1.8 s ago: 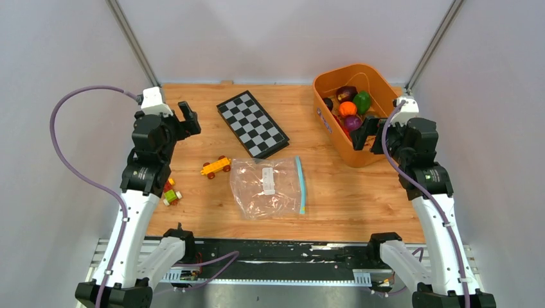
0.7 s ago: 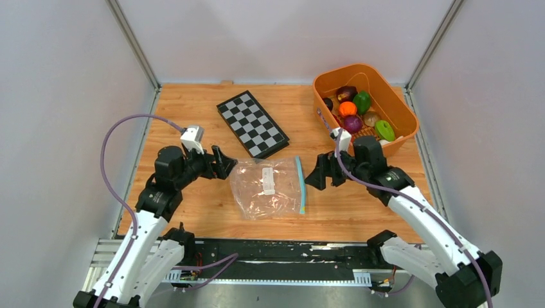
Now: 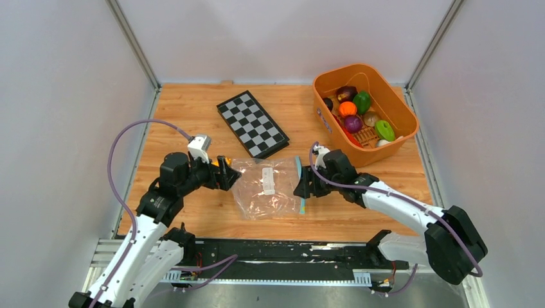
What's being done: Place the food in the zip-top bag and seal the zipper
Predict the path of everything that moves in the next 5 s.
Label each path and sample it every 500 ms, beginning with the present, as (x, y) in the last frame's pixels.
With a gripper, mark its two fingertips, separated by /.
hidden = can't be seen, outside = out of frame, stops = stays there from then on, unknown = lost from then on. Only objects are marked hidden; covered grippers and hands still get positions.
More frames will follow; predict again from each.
clear zip-top bag: (268, 188) (266, 189) (263, 190) (258, 194) (252, 200) (251, 204) (255, 205) (255, 207) (255, 211) (254, 214) (255, 209)
robot's left gripper: (221, 169)/(240, 174) (224, 173)/(242, 178) (237, 183)/(255, 190) (242, 176)/(260, 182) (252, 173)/(270, 179) (259, 177)/(277, 183) (268, 184)/(282, 190) (271, 185)/(286, 192) (270, 183)/(286, 191) (277, 186)/(282, 189) (278, 188)/(278, 188)
robot's right gripper: (294, 193)/(306, 190) (294, 189)/(296, 189) (290, 188)/(290, 188) (283, 187)/(283, 187) (272, 197)/(273, 197) (275, 199)/(275, 199) (278, 202)/(278, 201) (278, 203)/(278, 203) (278, 204)/(278, 203) (279, 201)/(280, 201) (280, 200)/(285, 194)

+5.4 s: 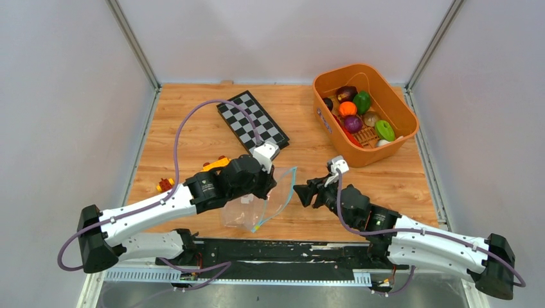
clear zip-top bag: (258, 200) (258, 199) (258, 198) (259, 197) (259, 199) (259, 200) (261, 195) (261, 195) (262, 195) (267, 193) (264, 187)
robot's left gripper: (276, 183)/(276, 183) (276, 183)/(276, 183) (275, 182)/(275, 182) (274, 180)/(274, 180) (272, 179)/(273, 180) (268, 189)/(279, 200) (263, 191)/(269, 197) (265, 188)/(273, 193) (267, 189)/(270, 191) (258, 181)/(258, 181) (259, 172)/(259, 172)
robot's right gripper: (294, 187)/(306, 181) (292, 188)/(300, 186) (288, 189)/(293, 188) (284, 186)/(288, 185) (286, 185)/(287, 185) (287, 184)/(287, 184) (287, 184)/(288, 184) (288, 183)/(289, 183) (288, 183)/(289, 183) (297, 186)/(298, 185) (298, 173)/(309, 169)

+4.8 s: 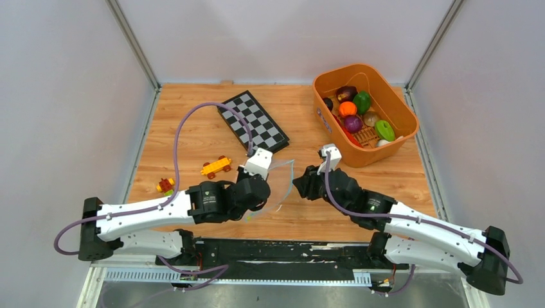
orange plastic basket: (364, 114) (364, 114) (364, 115) (348, 123) (343, 126) stops
small dark round fruit: (327, 104) (327, 104) (327, 104) (319, 108) (316, 109) (316, 109) (316, 109) (315, 109) (321, 99) (306, 119) (289, 151)
dark green avocado: (362, 102) (362, 102) (362, 103) hidden (353, 118) (353, 118) (353, 118) (353, 118) (353, 118) hidden (353, 118)
orange fruit: (347, 109) (347, 109) (347, 110) (338, 117) (335, 120) (335, 120) (335, 120) (335, 120) (335, 120) hidden (335, 120)
robot's left gripper: (259, 178)/(259, 178) (262, 169)/(262, 169) (262, 166)/(262, 166) (258, 163)/(258, 163) (256, 161)/(256, 161) (258, 162)/(258, 162) stops
robot's right gripper: (294, 181)/(301, 179) (337, 126)/(353, 127) (331, 138)/(347, 141) (298, 155)/(311, 153) (316, 119)/(335, 118) (312, 105)/(330, 105) (311, 107)/(326, 106) (311, 108)/(322, 108) (318, 100)/(330, 100) (301, 124)/(310, 121) (289, 159)/(294, 151)

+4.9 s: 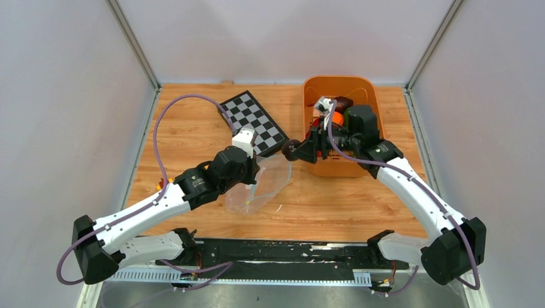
small dark round fruit: (290, 150) (282, 160) (274, 170) (260, 176) (252, 180) stops
dark green avocado: (353, 118) (353, 118) (353, 118) hidden hidden (353, 118) (353, 118) (353, 118) (353, 118) (352, 116) (337, 119)
robot's right gripper: (291, 154)/(297, 146) (278, 168)/(284, 158) (274, 168)/(283, 156) (277, 156)/(290, 142) (318, 117)/(341, 115) (338, 111)/(361, 107) (345, 112)/(364, 108) (345, 113)/(362, 110) (345, 115)/(362, 112) (347, 115)/(360, 113) (340, 114)/(353, 114)

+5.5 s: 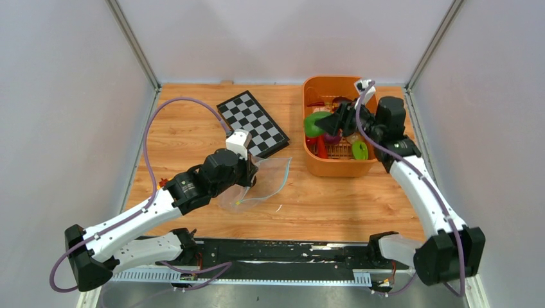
clear zip-top bag: (255, 183) (255, 183) (257, 183) (261, 181) (259, 179) (256, 178) (253, 177) (258, 176) (263, 176) stops
small dark round fruit: (250, 180) (250, 180) (253, 180) hidden hidden hidden (245, 173) (257, 176) (260, 176) stops
dark green avocado: (318, 124) (293, 157) (280, 166) (267, 181) (258, 186) (251, 188) (243, 190) (255, 193) stops
robot's left gripper: (257, 167)/(257, 167) (258, 167)/(258, 167) (260, 167)/(260, 167) (256, 161)/(256, 161) (254, 162)/(254, 162) (244, 161)/(244, 161) (247, 164)/(247, 164) (244, 163)/(244, 163) (251, 162)/(251, 162) (254, 165)/(254, 165) (256, 167)/(256, 167)
robot's right gripper: (317, 122)/(326, 119) (295, 155)/(300, 146) (278, 166)/(283, 156) (270, 172)/(276, 158) (271, 165)/(279, 148) (290, 143)/(308, 132) (322, 126)/(346, 125) (326, 114)/(348, 116) (324, 117)/(346, 119) stops

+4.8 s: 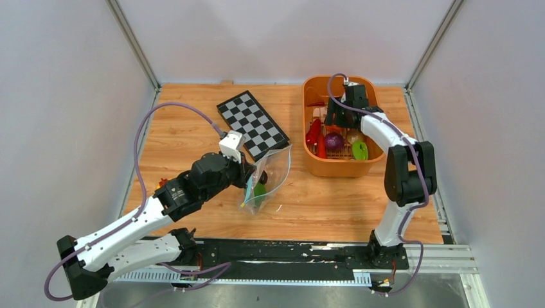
dark green avocado: (258, 193) (259, 194) (258, 194) (258, 195) (257, 194) (256, 194) (254, 196) (251, 198) stops
orange fruit: (335, 125) (330, 126) (322, 133) (299, 154) (284, 171) (279, 170) (273, 174) (269, 179) (264, 183) stops
robot's left gripper: (255, 167)/(255, 167) (257, 168)/(257, 168) (257, 168)/(257, 168) (264, 172)/(264, 172) (266, 168)/(266, 168) (266, 163)/(266, 163) (263, 173)/(263, 173) (261, 173)/(261, 173) (260, 172)/(260, 172) (257, 170)/(257, 170) (256, 171)/(256, 171)
robot's right gripper: (328, 122)/(344, 124) (323, 117)/(339, 119) (317, 129)/(328, 127) (290, 161)/(298, 149) (277, 182)/(288, 167) (278, 173)/(293, 161) (267, 177)/(282, 166) (263, 179)/(282, 165) (277, 168)/(299, 154) (326, 114)/(352, 118) (336, 98)/(357, 106)

